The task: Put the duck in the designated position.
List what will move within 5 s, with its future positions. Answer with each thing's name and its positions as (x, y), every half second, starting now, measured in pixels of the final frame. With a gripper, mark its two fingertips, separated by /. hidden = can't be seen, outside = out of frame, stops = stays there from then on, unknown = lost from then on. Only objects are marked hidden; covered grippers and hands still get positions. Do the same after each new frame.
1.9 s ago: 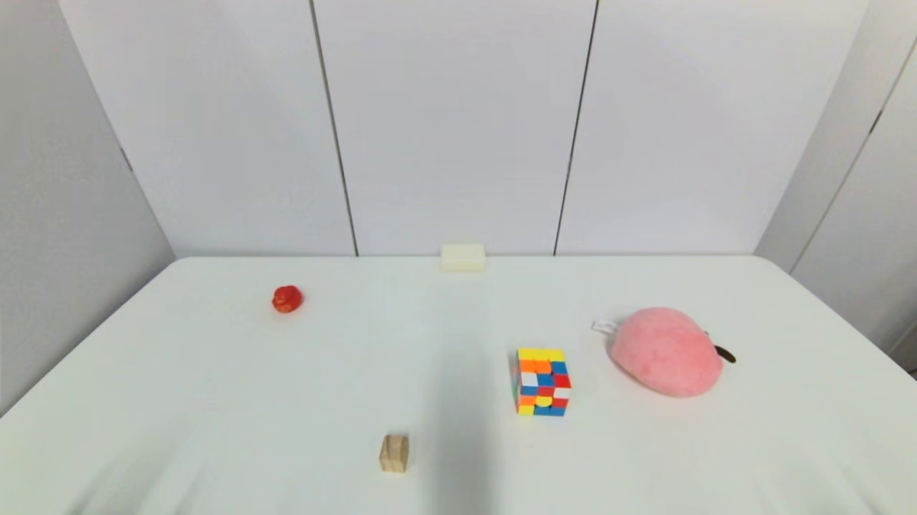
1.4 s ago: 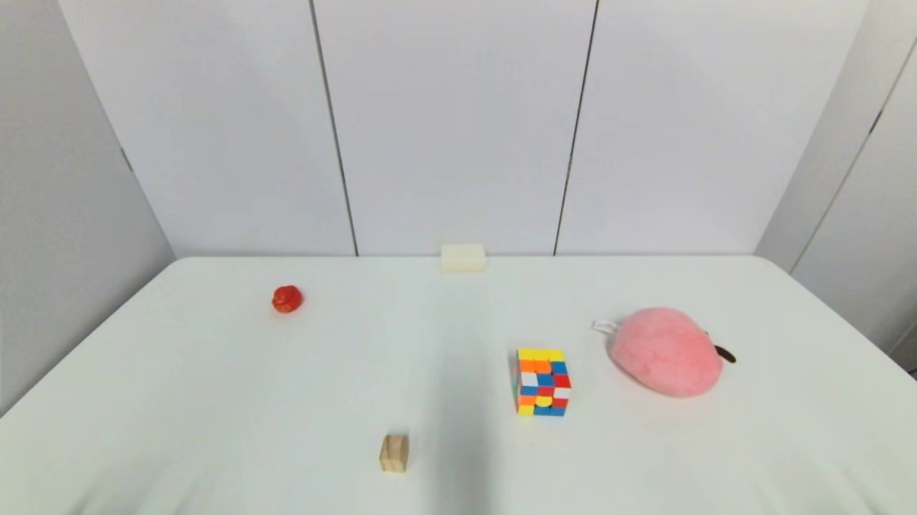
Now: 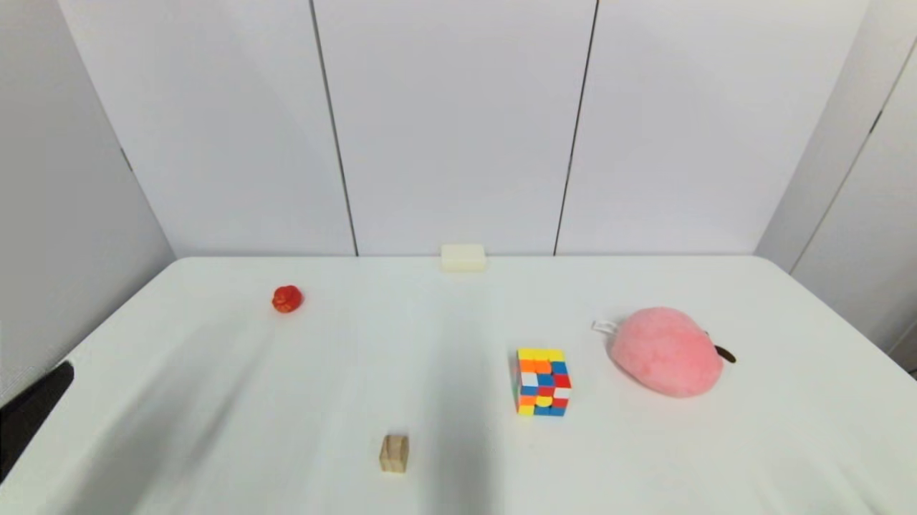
robot's left gripper: outside/(75, 368) outside/(115, 232) (46, 117)/(163, 130) (116, 83)/(216, 99) (194, 146)/(269, 153) (210, 216)/(274, 207) (194, 230)/(259, 238) (218, 264)/(276, 275) (236, 288)/(290, 298) (252, 285)/(304, 292) (255, 289)/(307, 295)

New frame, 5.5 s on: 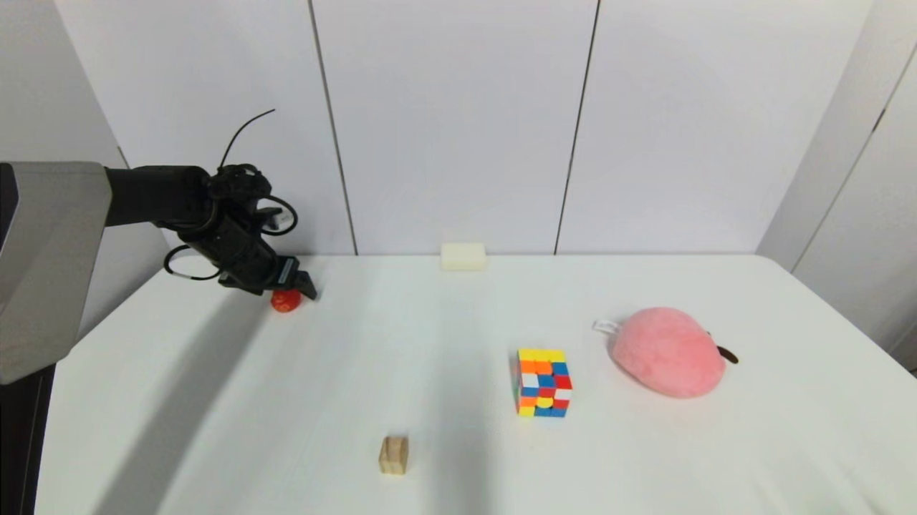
small red toy duck: (287, 299) (285, 299) (284, 298) (285, 277) (320, 227) (411, 205) (518, 239) (582, 287) (599, 322) (604, 331) hidden
robot's left gripper: (256, 291)/(307, 298) (257, 298)/(307, 304) (271, 300)/(294, 303) (270, 279)/(290, 281) (307, 215)/(327, 220) (422, 187)/(443, 198) (527, 227)/(546, 241) (567, 289)/(585, 304) (589, 324)/(606, 340) (586, 326)/(603, 341) (573, 318)/(598, 341)

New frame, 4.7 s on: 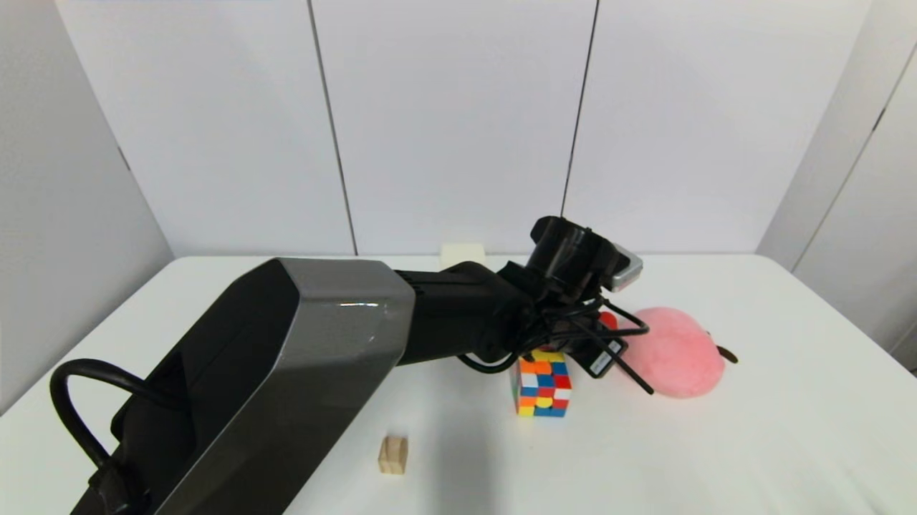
small red toy duck: (602, 329) hidden (585, 348) stops
robot's left gripper: (584, 321)/(601, 336) (570, 313)/(603, 343) (557, 279)/(605, 320) (508, 153)/(577, 197) (322, 44)/(403, 94) (143, 90)/(232, 143) (7, 241)/(119, 283) outside/(93, 477) outside outside outside

